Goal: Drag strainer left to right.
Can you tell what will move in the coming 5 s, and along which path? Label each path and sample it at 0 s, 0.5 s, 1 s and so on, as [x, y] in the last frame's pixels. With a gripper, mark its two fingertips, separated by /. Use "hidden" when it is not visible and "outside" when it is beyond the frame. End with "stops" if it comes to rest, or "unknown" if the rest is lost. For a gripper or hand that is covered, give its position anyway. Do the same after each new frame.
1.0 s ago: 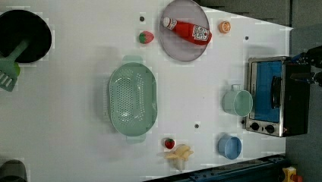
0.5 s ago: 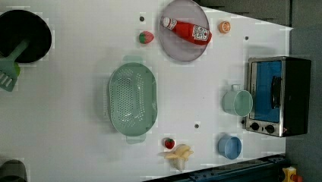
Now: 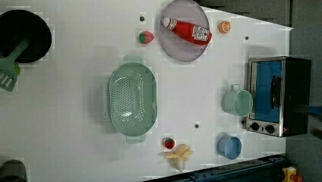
green oval strainer: [132, 100] [132, 100] [132, 100] [132, 100] [133, 100] [141, 100] [160, 100] [181, 98] [197, 97] [207, 97] [217, 98]
black robot gripper: [293, 108]/[309, 130] [181, 108]/[202, 126] [153, 95]/[165, 119] [135, 93]/[143, 117] [137, 95]/[142, 118] [146, 90]/[150, 113] [166, 90]/[168, 113] [186, 88]/[187, 110] [198, 87]/[199, 107] [208, 88]/[209, 108] [220, 89]/[221, 109]

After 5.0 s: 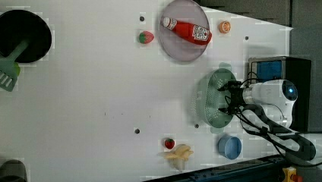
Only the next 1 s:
black robot gripper: [218, 89]/[218, 109] [248, 88]/[252, 110] [279, 87]/[286, 110]

